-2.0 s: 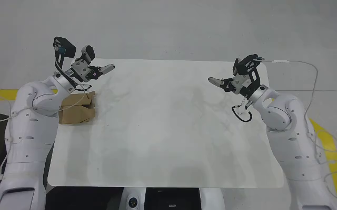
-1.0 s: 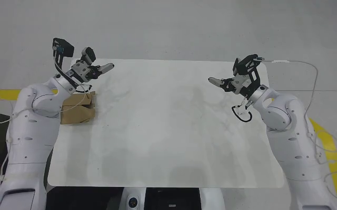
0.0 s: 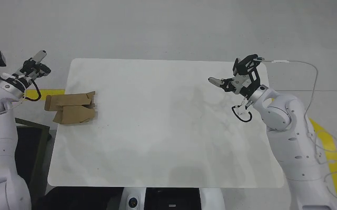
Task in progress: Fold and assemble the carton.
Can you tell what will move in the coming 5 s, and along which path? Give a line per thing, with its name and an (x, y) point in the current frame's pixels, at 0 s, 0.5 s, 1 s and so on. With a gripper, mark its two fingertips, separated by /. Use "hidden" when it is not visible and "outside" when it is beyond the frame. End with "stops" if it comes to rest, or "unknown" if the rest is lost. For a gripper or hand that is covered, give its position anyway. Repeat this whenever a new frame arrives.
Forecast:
brown cardboard carton: (72, 107) (72, 107) (72, 107) (72, 107) (71, 103) (73, 94) (88, 81) (116, 91) (136, 105) (146, 110) (153, 111)
robot's left gripper: (46, 66)/(44, 51) (35, 85)/(25, 66) (40, 101)/(34, 83) (49, 113)/(42, 95) (53, 102)/(52, 99) (44, 81)/(44, 81) (61, 59)/(61, 59) (105, 69)/(105, 69) (131, 80)/(131, 80) (144, 89)/(144, 89) (152, 89)/(153, 89)
robot's right gripper: (208, 81)/(232, 62) (208, 81)/(232, 62) (208, 80)/(232, 62) (208, 81)/(232, 62) (208, 81)/(232, 62) (208, 81)/(232, 62) (208, 81)/(232, 62) (208, 81)/(232, 62) (208, 81)/(232, 62) (197, 95)/(212, 77) (183, 108)/(186, 91)

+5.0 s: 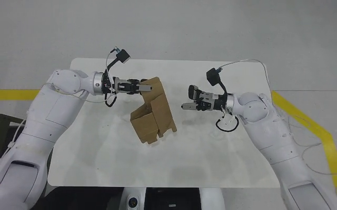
brown cardboard carton: (153, 111) (155, 114) (157, 117) (160, 114) (164, 107) (168, 99) (169, 95) (169, 95) (169, 100) (167, 113) (166, 124)
robot's left gripper: (152, 89)/(153, 89) (161, 97)/(161, 97) (161, 97)/(161, 97) (160, 95)/(160, 96) (147, 82)/(146, 90) (145, 94)/(146, 106) (150, 102)/(151, 116) (154, 109)/(154, 110) (152, 111)/(152, 111) (149, 124)/(149, 124) (148, 130)/(148, 130)
robot's right gripper: (183, 108)/(186, 91) (173, 116)/(173, 99) (160, 119)/(160, 108) (158, 116)/(158, 116) (164, 105)/(164, 105) (171, 92)/(171, 92) (173, 87)/(173, 87) (172, 88)/(172, 88) (178, 94)/(176, 88) (195, 106)/(191, 98) (193, 117)/(190, 111)

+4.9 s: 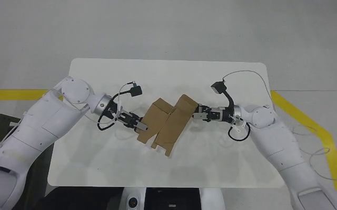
brown cardboard carton: (166, 123) (167, 125) (167, 126) (171, 116) (175, 100) (176, 94) (176, 93) (174, 93) (174, 93) (174, 93) (166, 93)
robot's left gripper: (148, 129)/(148, 129) (148, 132)/(148, 132) (148, 132)/(148, 132) (144, 116)/(147, 119) (142, 98)/(141, 96) (147, 98)/(145, 92) (148, 95)/(142, 89) (151, 93)/(152, 89) (154, 92)/(156, 86) (155, 91)/(157, 89) (155, 88)/(155, 88)
robot's right gripper: (194, 117)/(190, 110) (189, 117)/(186, 111) (182, 114)/(181, 114) (185, 108)/(185, 108) (190, 90)/(190, 90) (192, 87)/(192, 87) (191, 88)/(191, 88) (189, 88)/(189, 88) (189, 88)/(189, 88) (188, 88)/(188, 88) (190, 91)/(191, 89)

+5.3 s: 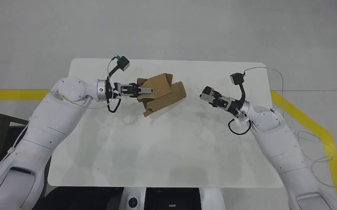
brown cardboard carton: (160, 93) (160, 103) (163, 107) (164, 108) (166, 110) (166, 111) (169, 109) (168, 108) (166, 108) (170, 104) (174, 104)
robot's left gripper: (153, 91)/(153, 91) (153, 103)/(153, 103) (156, 107)/(156, 107) (156, 107)/(156, 108) (157, 110)/(157, 110) (159, 112)/(159, 112) (155, 108)/(156, 111) (150, 106)/(142, 104) (158, 109)/(150, 108) (156, 103)/(148, 102) (149, 98)/(143, 96)
robot's right gripper: (201, 96)/(202, 91) (193, 109)/(186, 98) (180, 107)/(175, 98) (175, 109)/(171, 101) (168, 109)/(166, 105) (163, 110)/(162, 109) (163, 108)/(163, 108) (163, 106)/(163, 106) (158, 106)/(158, 106) (162, 102)/(162, 102) (168, 102)/(168, 101)

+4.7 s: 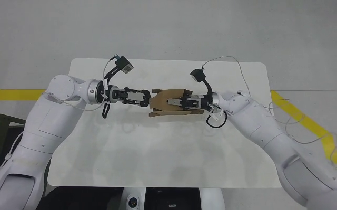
brown cardboard carton: (174, 102) (174, 105) (173, 107) (169, 115) (165, 119) (164, 118) (168, 110) (171, 103) (173, 97) (171, 95) (170, 95)
robot's left gripper: (151, 100)/(144, 98) (149, 98)/(143, 96) (148, 101)/(143, 97) (151, 98)/(144, 91) (154, 100)/(147, 93) (154, 100)/(148, 93) (154, 102)/(149, 95) (155, 109)/(151, 102) (159, 112)/(155, 105) (160, 114)/(157, 108) (161, 117)/(157, 112)
robot's right gripper: (167, 101)/(167, 101) (168, 101)/(168, 101) (166, 105)/(166, 105) (162, 114)/(162, 114) (157, 118)/(157, 118) (157, 115)/(157, 115) (164, 107)/(164, 107) (167, 98)/(167, 98) (166, 94)/(166, 94) (163, 93)/(163, 93) (165, 89)/(165, 89)

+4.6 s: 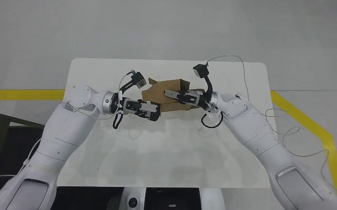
brown cardboard carton: (171, 95) (170, 95) (170, 94) (169, 94) (177, 99) (181, 106) (179, 109) (174, 110) (169, 112) (167, 111) (173, 104)
robot's left gripper: (160, 115)/(157, 108) (161, 118)/(158, 113) (160, 113)/(156, 106) (157, 109)/(153, 102) (146, 105)/(143, 97) (137, 103)/(142, 99) (139, 105)/(149, 104) (143, 109)/(153, 109) (145, 108)/(156, 108) (145, 107)/(156, 107) (142, 111)/(153, 111)
robot's right gripper: (164, 92)/(164, 92) (165, 89)/(165, 89) (160, 93)/(160, 93) (162, 93)/(162, 92) (171, 97)/(171, 97) (176, 105)/(176, 105) (172, 111)/(172, 111) (167, 111)/(167, 111) (163, 113)/(163, 113) (161, 113)/(161, 113) (170, 102)/(170, 102)

